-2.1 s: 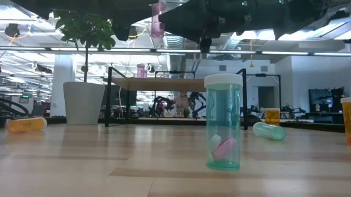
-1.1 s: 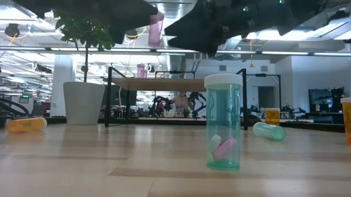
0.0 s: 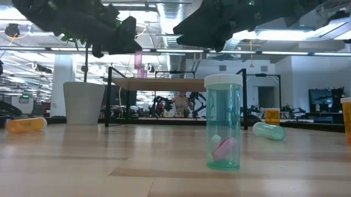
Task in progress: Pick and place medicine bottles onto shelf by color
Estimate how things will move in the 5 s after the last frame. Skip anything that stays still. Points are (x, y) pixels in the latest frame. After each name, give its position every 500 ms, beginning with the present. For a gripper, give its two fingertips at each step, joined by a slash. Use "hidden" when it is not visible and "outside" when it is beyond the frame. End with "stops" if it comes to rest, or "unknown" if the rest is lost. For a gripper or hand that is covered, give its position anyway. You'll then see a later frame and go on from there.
pink pill bottle: (138, 59) (136, 64) (137, 66) stops
robot's left gripper: (137, 51)/(140, 50) (133, 57)/(137, 55) (136, 59)/(139, 57) (136, 62)/(139, 60) (135, 64)/(139, 62) (134, 63)/(140, 60) (132, 62)/(140, 58) (128, 44)/(135, 37) outside outside outside
robot's right gripper: (173, 31)/(177, 42) (173, 31)/(177, 42) (172, 30)/(176, 41) (172, 30)/(176, 41) (172, 28)/(176, 40) (172, 28)/(176, 40) (172, 28)/(176, 40) (172, 26)/(176, 38) outside/(195, 5) outside/(221, 16) (231, 54)/(211, 81)

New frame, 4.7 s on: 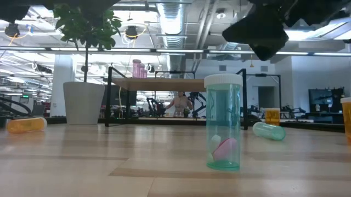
green bottle with pink pills: (223, 122) (223, 122) (212, 90) (194, 38) (180, 29) (172, 49) (170, 64) (171, 74) (168, 74) stops
robot's left gripper: outside outside outside outside (121, 7)/outside (125, 25)/(123, 17) (123, 26)/(123, 18) (124, 29)/(124, 22) stops
robot's right gripper: (243, 1)/(223, 40) (225, 76)/(207, 96) (221, 87)/(210, 99) (203, 31)/(197, 46) (181, 15)/(182, 20) (169, 44)/(170, 48) (166, 57)/(168, 59) (166, 67)/(168, 69) stops

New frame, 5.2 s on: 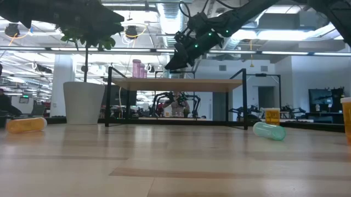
green pill bottle: (269, 131) (269, 131) (269, 131) (269, 131) (269, 131) (269, 131) (269, 131) (271, 131) (277, 131) (255, 101) (193, 26)
robot's left gripper: (124, 29)/(124, 21) (124, 29)/(124, 21) (124, 29)/(124, 21) (124, 29)/(124, 21) (124, 26)/(123, 17) (120, 27)/(116, 14) (123, 33)/(118, 16) (126, 27)/(121, 10) (127, 28)/(123, 11) (127, 27)/(123, 11) (135, 3)/outside
robot's right gripper: (164, 67)/(167, 68) (166, 69)/(168, 70) (165, 68)/(168, 70) (170, 61)/(174, 64) (203, 45)/(206, 50) (238, 63)/(243, 68) (247, 105)/(257, 108) (254, 129)/(266, 130) (257, 136)/(268, 136) (236, 117)/(243, 119) (164, 11)/(166, 25)

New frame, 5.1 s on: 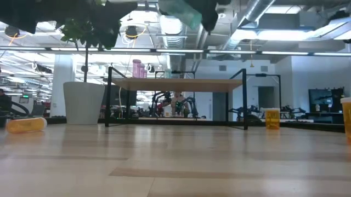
green pill bottle: (181, 11) hidden hidden hidden hidden hidden hidden (159, 3) (158, 5) stops
robot's left gripper: (137, 4)/outside outside outside outside outside outside (162, 14)/(161, 6) (161, 19)/(160, 12) stops
robot's right gripper: outside/(163, 11) outside outside outside outside outside outside outside/(161, 1) outside/(154, 5) outside/(153, 1) outside

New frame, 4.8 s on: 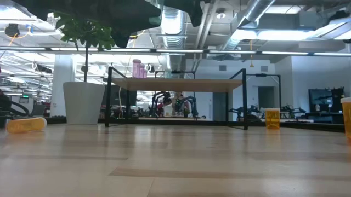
green pill bottle: (157, 6) (156, 9) (159, 23) (162, 38) (162, 49) (163, 60) (163, 66) (164, 67) (167, 70) stops
robot's left gripper: (160, 21)/(160, 15) (156, 24)/(155, 16) (140, 36)/(141, 25) (127, 27)/(126, 16) (123, 9)/outside (123, 12)/(121, 0) (123, 15)/(121, 3) stops
robot's right gripper: outside outside/(153, 2) (152, 7)/(155, 16) (165, 34)/(168, 39) (163, 28)/(166, 33) (155, 52)/(159, 57) (157, 57)/(161, 61) (158, 59)/(162, 63) (160, 62)/(164, 65) stops

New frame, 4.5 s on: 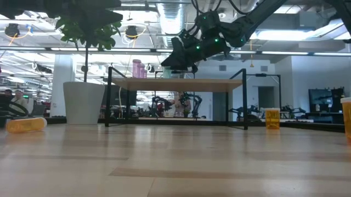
robot's left gripper: (123, 17)/(121, 5) (123, 17)/(121, 5) (123, 17)/(121, 5) (123, 12)/outside outside outside outside outside outside outside outside
robot's right gripper: (160, 64)/(164, 67) (159, 63)/(164, 67) (166, 48)/(172, 54) (191, 12)/(193, 25) outside/(221, 4) outside outside/(325, 40) outside outside outside outside

